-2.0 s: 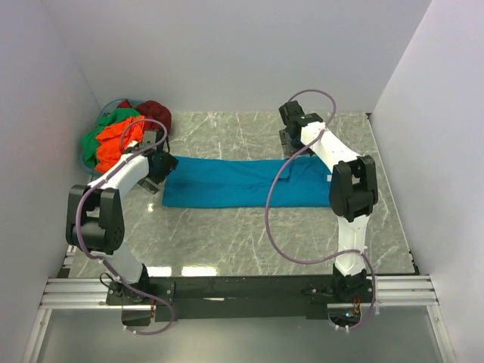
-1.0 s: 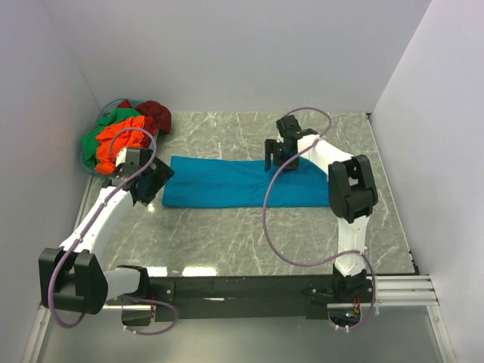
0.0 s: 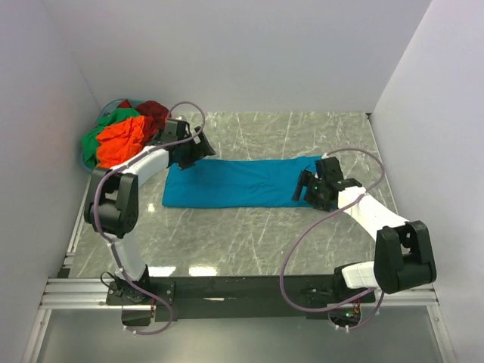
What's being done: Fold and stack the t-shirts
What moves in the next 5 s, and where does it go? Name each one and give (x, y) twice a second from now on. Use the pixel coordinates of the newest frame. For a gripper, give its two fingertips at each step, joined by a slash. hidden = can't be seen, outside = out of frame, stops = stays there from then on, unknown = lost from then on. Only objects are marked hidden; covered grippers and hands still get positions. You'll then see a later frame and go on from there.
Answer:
teal t-shirt: (250, 183) (250, 182) (248, 191) (246, 197) (245, 200) (245, 200) (247, 199) (257, 194) stops
robot's left gripper: (196, 163)/(214, 152) (201, 173)/(218, 162) (224, 210)/(242, 200) (241, 230)/(262, 221) (214, 214)/(237, 205) (205, 224)/(227, 214) (205, 222)/(227, 212) (192, 216)/(214, 206) (194, 211)/(216, 201) (187, 209)/(208, 196) (197, 217)/(217, 205)
robot's right gripper: (293, 199)/(313, 206) (300, 190)/(319, 199) (286, 151)/(303, 158) (250, 140)/(266, 146) (253, 142)/(274, 146) (244, 205)/(266, 206) (244, 199)/(265, 200) (262, 181)/(283, 183) (266, 177)/(288, 178) (277, 190)/(300, 191) (284, 202)/(307, 204)

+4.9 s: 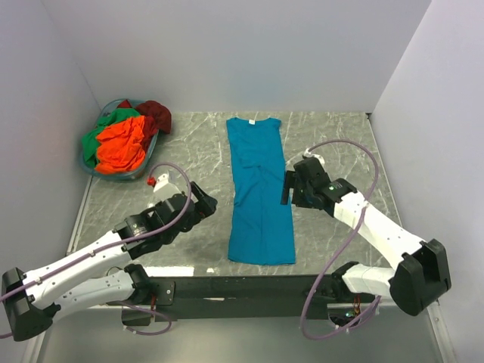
teal t-shirt: (259, 192) (259, 192) (259, 192) (259, 192) (259, 192) (259, 194) (259, 194) (259, 186) (259, 173) (259, 168) (259, 166)
robot's left gripper: (194, 212)/(215, 199) (213, 237)/(232, 229) (220, 255)/(239, 249) (232, 256)/(232, 256) (236, 255)/(236, 255) (232, 259)/(232, 259) (230, 260)/(230, 260) (237, 238)/(237, 238) (240, 197)/(240, 197) (236, 174)/(236, 174) (237, 165)/(237, 165)
robot's right gripper: (283, 199)/(306, 202) (287, 216)/(310, 218) (286, 229)/(309, 231) (285, 238)/(308, 241) (284, 245)/(305, 248) (285, 261)/(290, 262) (287, 263)/(287, 263) (285, 235)/(285, 235) (290, 202)/(290, 202) (288, 184)/(288, 184) (286, 175)/(286, 175)

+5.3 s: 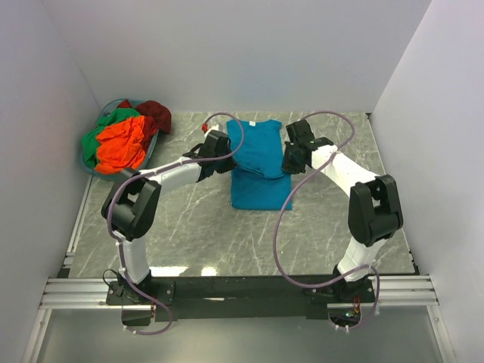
teal t-shirt: (259, 166) (259, 164) (259, 164) (259, 164) (259, 164) (259, 164) (259, 164) (258, 164) (258, 169) (257, 181) (257, 189)
robot's left gripper: (237, 164)/(237, 164) (235, 160)/(236, 160) (227, 163)/(247, 155) (223, 155)/(243, 146) (219, 182)/(239, 174) (229, 203)/(242, 198) (236, 204)/(238, 203) (238, 204)/(238, 204) (240, 207)/(240, 207) (233, 220)/(233, 220) (227, 208)/(227, 208)
robot's right gripper: (285, 172)/(285, 172) (282, 168)/(282, 168) (277, 165)/(286, 167) (276, 161)/(297, 166) (285, 183)/(306, 189) (284, 193)/(304, 198) (281, 197)/(301, 203) (283, 200)/(293, 202) (287, 204)/(287, 204) (289, 217)/(289, 217) (288, 216)/(288, 216)

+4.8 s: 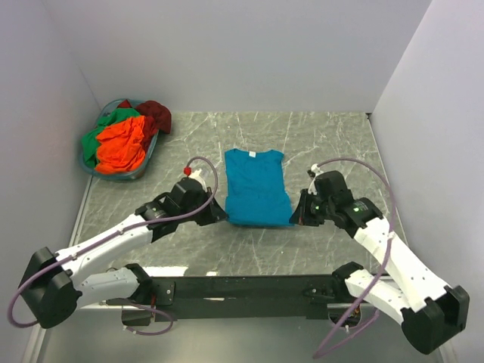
teal t-shirt: (257, 189) (257, 188) (257, 185) (257, 182) (256, 177) (256, 178) (256, 178) (255, 178) (251, 176) (272, 162) (309, 146)
robot's left gripper: (227, 215)/(227, 215) (228, 193)/(228, 193) (229, 164)/(229, 164) (230, 153)/(230, 153) (230, 147)/(233, 145) (219, 148)/(238, 139) (193, 156)/(213, 145) (160, 174)/(179, 158) (156, 181)/(177, 165) (149, 182)/(168, 165) (148, 184)/(168, 167)
robot's right gripper: (290, 220)/(290, 220) (287, 207)/(287, 207) (289, 179)/(289, 179) (287, 163)/(287, 163) (280, 153)/(286, 155) (276, 146)/(294, 153) (278, 172)/(295, 176) (275, 180)/(289, 183) (270, 178)/(271, 178) (294, 160)/(294, 160) (330, 144)/(330, 144)

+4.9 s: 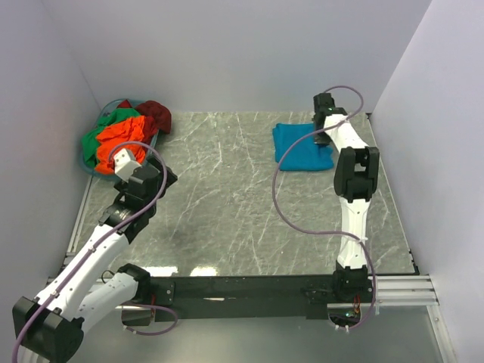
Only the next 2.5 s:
teal t-shirt: (302, 147) (324, 144) (331, 144) stops
robot's left gripper: (148, 185)/(168, 168) (152, 182)/(173, 166) (154, 179)/(175, 163) (151, 174)/(172, 158) (146, 175)/(166, 157) (146, 182)/(165, 165)
robot's right gripper: (323, 145)/(323, 145) (346, 142)/(346, 142) (347, 142)/(355, 141) (345, 134)/(367, 134) (327, 123)/(351, 126) (311, 166)/(336, 172)

